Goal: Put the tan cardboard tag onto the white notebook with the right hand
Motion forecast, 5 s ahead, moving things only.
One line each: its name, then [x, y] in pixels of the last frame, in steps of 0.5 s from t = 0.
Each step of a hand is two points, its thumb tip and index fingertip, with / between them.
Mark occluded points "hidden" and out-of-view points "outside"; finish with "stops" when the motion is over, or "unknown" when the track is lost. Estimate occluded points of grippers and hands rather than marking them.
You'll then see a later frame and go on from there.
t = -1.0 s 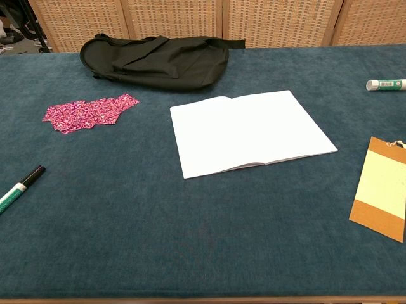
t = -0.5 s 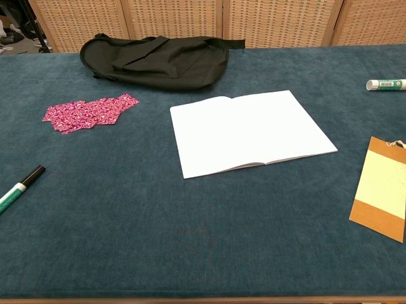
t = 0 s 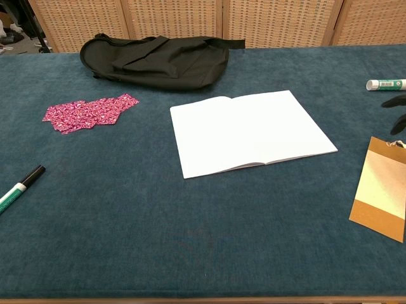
tan cardboard tag: [384, 187] [384, 187] [384, 187] [385, 188] [401, 189] [386, 153] [320, 108] [294, 101] [289, 111] [283, 117] [265, 120]
five-fingered robot hand: [405, 152]/[391, 133] [405, 171]/[360, 153] [405, 185]/[352, 166] [405, 193]/[361, 172] [405, 200]/[377, 178] [400, 167]/[363, 139] [334, 118]/[303, 104] [309, 106]/[279, 98] [304, 108]/[272, 108] [299, 115]/[267, 118] [283, 115]/[243, 121]

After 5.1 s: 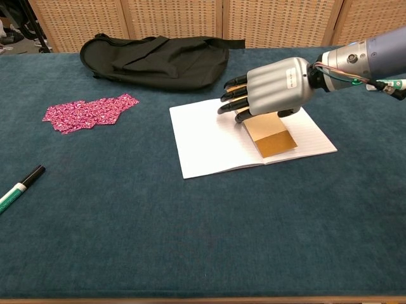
five-fingered robot hand: [279, 115]/[238, 122] [275, 108]/[228, 112] [270, 81]/[227, 87] [288, 88]/[248, 96] [299, 117]/[260, 125] [298, 135]/[260, 142] [301, 145]/[263, 153] [302, 146]/[265, 154] [298, 145]/[261, 153] [293, 141]/[255, 148] [282, 105]/[240, 111]

